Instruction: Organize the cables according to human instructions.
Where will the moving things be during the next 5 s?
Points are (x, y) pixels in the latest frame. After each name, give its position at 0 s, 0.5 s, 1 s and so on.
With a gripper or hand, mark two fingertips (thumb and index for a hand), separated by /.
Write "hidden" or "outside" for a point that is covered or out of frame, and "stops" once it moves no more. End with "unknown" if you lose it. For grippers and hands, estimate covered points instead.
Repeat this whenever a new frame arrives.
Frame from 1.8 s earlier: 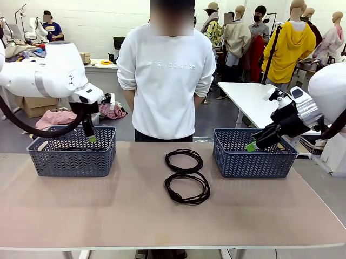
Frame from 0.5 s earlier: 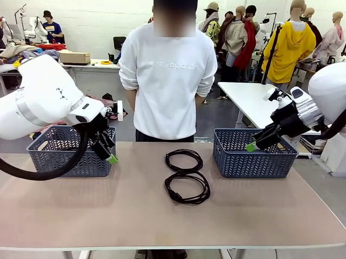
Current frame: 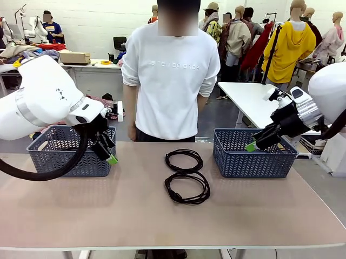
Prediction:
hand on the left: (135, 140)/(133, 145) (112, 114)/(105, 122) outside outside (88, 128)/(82, 139) (88, 128)/(82, 140) (88, 128)/(82, 141) (88, 128)/(83, 141) (88, 128)/(83, 141) stops
robot's left gripper: (114, 162)/(114, 146) (114, 162)/(114, 146) (114, 162)/(114, 146) (114, 162)/(114, 146) (124, 163)/(130, 146) (145, 170)/(157, 155) (152, 176)/(167, 163) (152, 176)/(167, 163) (156, 180)/(172, 168) (158, 183)/(177, 175) (160, 186)/(179, 178)

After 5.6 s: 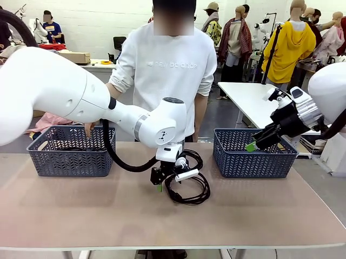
loosely coiled black cable: (187, 188) (188, 188) (189, 188) (187, 174) (186, 161) (163, 135) (130, 119) (119, 118) (120, 119) (106, 120) (93, 125)
hand on the left: (93, 127)/(89, 138) (94, 128)/(90, 138) (95, 128)/(91, 139) (101, 121)/(98, 131) (108, 115)/(104, 124) outside (135, 134)/(134, 139) outside outside outside outside
robot's left gripper: (160, 190)/(180, 183) (164, 192)/(177, 187) (169, 191)/(172, 190) (169, 191)/(172, 190) (171, 177)/(174, 176) (145, 145)/(147, 144) (110, 131)/(112, 129) (104, 133)/(106, 131) (106, 133)/(107, 131) (90, 133)/(92, 131) (80, 139)/(81, 137)

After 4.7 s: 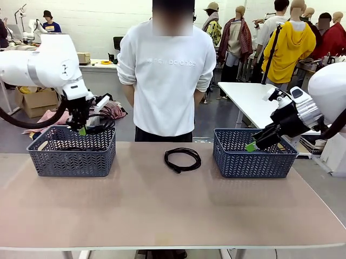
loosely coiled black cable: (98, 121) (91, 127) (88, 136) (85, 151) stops
robot's left gripper: (83, 134)/(84, 133) (79, 142)/(80, 140) (76, 146)/(78, 142) (73, 146)/(80, 136) (71, 145)/(80, 132) (71, 142)/(80, 130) (72, 142)/(81, 130) (78, 140)/(84, 127) (99, 147)/(99, 133) (111, 156)/(110, 140) (112, 156)/(110, 140)

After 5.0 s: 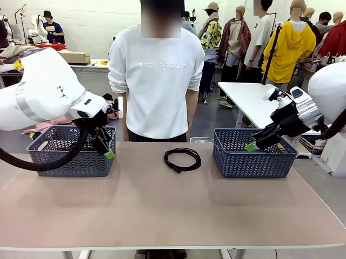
hand on the right: (188, 139)/(189, 144) (214, 122)/(220, 131) (232, 123)/(240, 133) (240, 129)/(249, 140) (244, 130)/(252, 142) (245, 132)/(252, 144) stops
robot's right gripper: (255, 139)/(248, 149) (255, 139)/(248, 149) (255, 139)/(248, 149) (255, 139)/(248, 149) (244, 138)/(236, 149) (214, 139)/(203, 150) (198, 142)/(186, 152) (195, 142)/(184, 151) (195, 142)/(183, 152) (187, 147)/(175, 155) (178, 150)/(166, 157)

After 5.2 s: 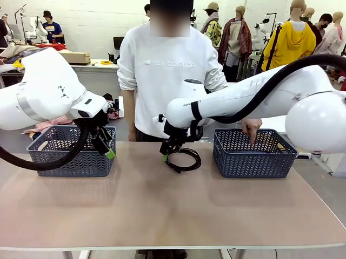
tightly coiled black cable: (183, 160) (183, 160) (183, 160) (183, 160) (183, 160) (184, 158) (181, 153) (188, 134) (209, 122) (218, 121) (216, 122)
hand on the right: (247, 134)/(252, 145) (247, 133)/(252, 145) (246, 133)/(251, 144) (246, 132)/(251, 143) (245, 131)/(250, 142) (245, 131)/(249, 141) outside (209, 134)/(212, 139) (196, 141)/(197, 146) stops
robot's right gripper: (177, 152)/(164, 159) (176, 156)/(164, 163) (177, 158)/(164, 165) (177, 160)/(165, 168) (174, 163)/(167, 167) (170, 164)/(170, 164) (169, 158)/(167, 159) (183, 141)/(182, 142) (214, 132)/(215, 133) (224, 131)/(224, 132) (222, 132)/(223, 133)

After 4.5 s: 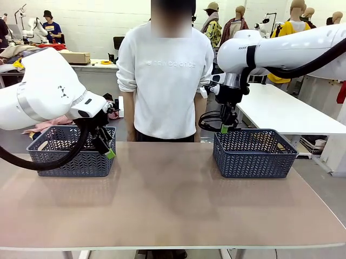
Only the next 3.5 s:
tightly coiled black cable: (218, 121) (216, 122) (231, 122) (243, 127) (248, 132) (248, 138) (247, 145) (246, 153)
robot's right gripper: (224, 131)/(224, 132) (222, 132)/(223, 133) (236, 130)/(237, 131) (251, 137)/(252, 138) (252, 142)/(254, 144) (251, 141)/(256, 147) (251, 138)/(258, 147) (252, 138)/(259, 147)

